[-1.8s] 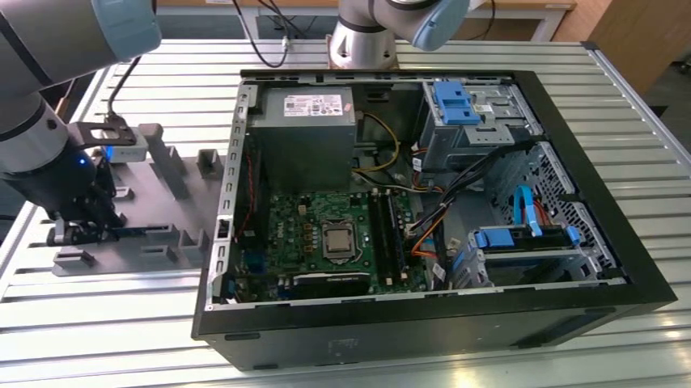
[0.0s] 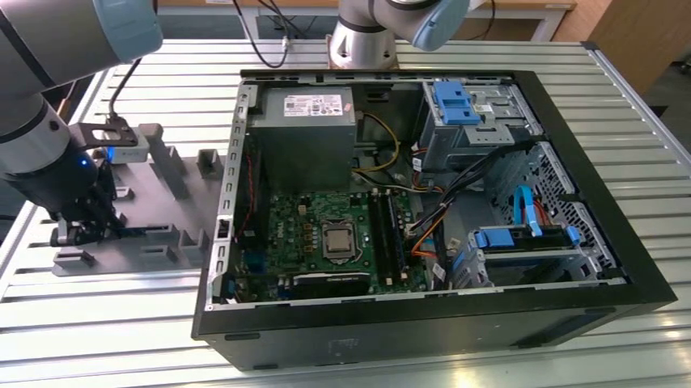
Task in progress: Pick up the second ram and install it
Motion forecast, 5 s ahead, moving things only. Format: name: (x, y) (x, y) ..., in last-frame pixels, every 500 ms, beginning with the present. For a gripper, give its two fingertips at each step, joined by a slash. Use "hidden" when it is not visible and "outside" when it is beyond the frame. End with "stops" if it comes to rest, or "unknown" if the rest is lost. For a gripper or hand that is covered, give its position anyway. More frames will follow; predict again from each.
blue RAM stick: (113, 236) (113, 236) (113, 236) (113, 236) (113, 236) (113, 236) (113, 236) (113, 235) (111, 231) (108, 226) (106, 222)

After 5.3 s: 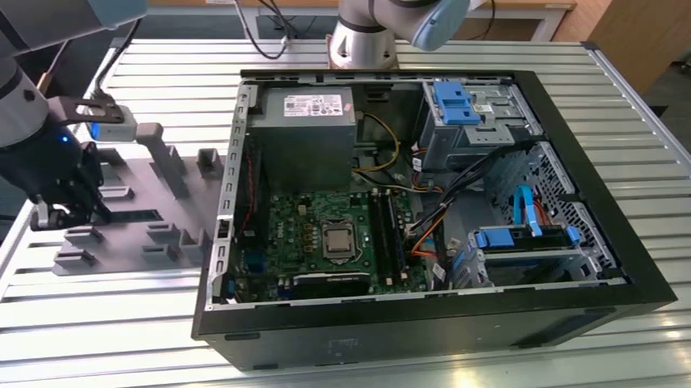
blue RAM stick: (105, 219) (99, 212) (92, 205) (86, 197) (85, 196) (83, 194) (83, 194) (76, 186) (70, 178) (64, 171) (57, 166)
gripper: (106, 221)/(105, 223) (100, 214)/(99, 217) (93, 207)/(92, 210) (87, 201)/(86, 204) (84, 198)/(83, 201) (84, 198)/(83, 201) (84, 198)/(83, 200) (80, 194)/(79, 197) (70, 183)/(68, 186) (64, 177)/(63, 180) (58, 171)/(57, 174)

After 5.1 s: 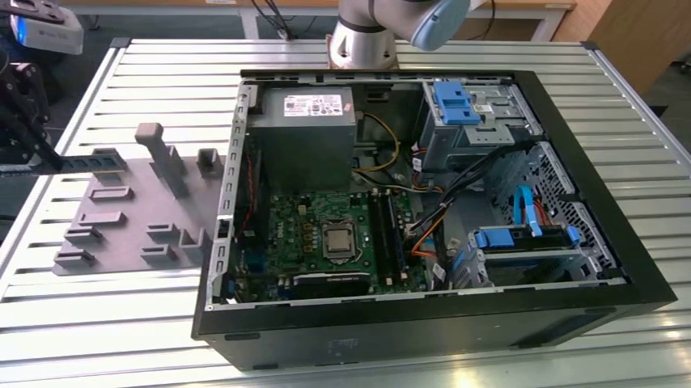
blue RAM stick: (56, 165) (50, 159) (43, 152) (36, 144) (28, 135) (22, 127) (14, 117) (14, 115) (17, 115) (29, 115) (40, 115)
gripper: (57, 170)/(56, 173) (51, 164)/(50, 167) (46, 158)/(44, 161) (40, 152)/(38, 155) (31, 144)/(30, 147) (22, 134)/(21, 137) (14, 125)/(12, 128) (14, 125)/(12, 128) (17, 124)/(15, 128) (30, 124)/(28, 128) (44, 124)/(42, 127)

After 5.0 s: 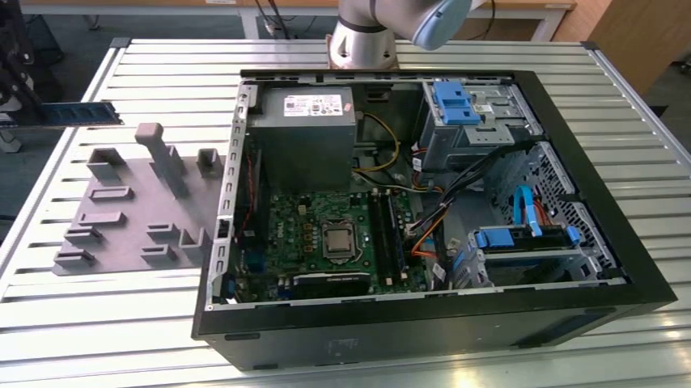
blue RAM stick: (40, 115) (55, 115) (70, 114) (82, 114) (93, 114) (105, 114) (118, 114) (127, 113) (135, 113) (147, 113) (161, 113)
gripper: (44, 124)/(42, 127) (57, 124)/(56, 127) (70, 124)/(69, 127) (83, 123)/(82, 126) (95, 123)/(94, 126) (108, 123)/(107, 126) (120, 123)/(119, 126) (129, 123)/(128, 126) (134, 122)/(133, 125) (145, 122)/(144, 125) (157, 122)/(156, 125)

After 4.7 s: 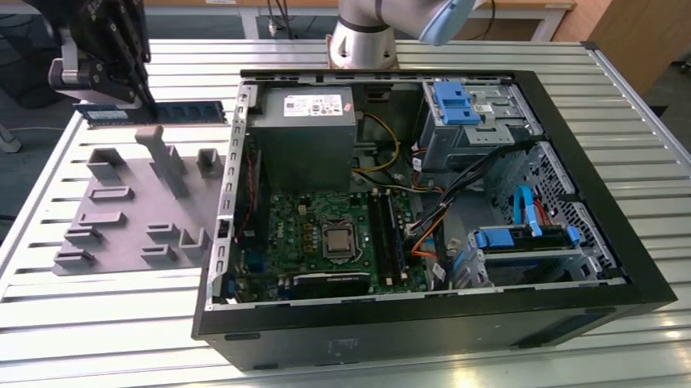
blue RAM stick: (152, 113) (167, 112) (181, 112) (197, 112) (213, 112) (229, 111) (245, 111) (261, 111) (278, 110) (295, 110) (313, 110)
gripper: (150, 122)/(149, 125) (163, 122)/(162, 125) (176, 122)/(176, 125) (192, 121)/(191, 124) (208, 121)/(207, 124) (223, 121)/(222, 123) (238, 120)/(238, 123) (254, 120)/(254, 123) (271, 119)/(271, 122) (288, 119)/(288, 122) (305, 119)/(305, 122)

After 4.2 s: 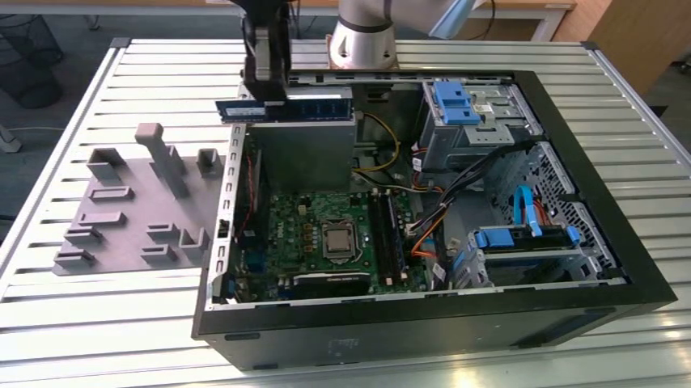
blue RAM stick: (285, 110) (302, 110) (320, 109) (337, 109) (355, 109) (373, 109) stops
gripper: (278, 119)/(278, 122) (295, 119)/(295, 122) (311, 119)/(311, 122) (328, 118)/(328, 121) (345, 118)/(345, 121) (361, 117)/(361, 120) (366, 117)/(366, 120) stops

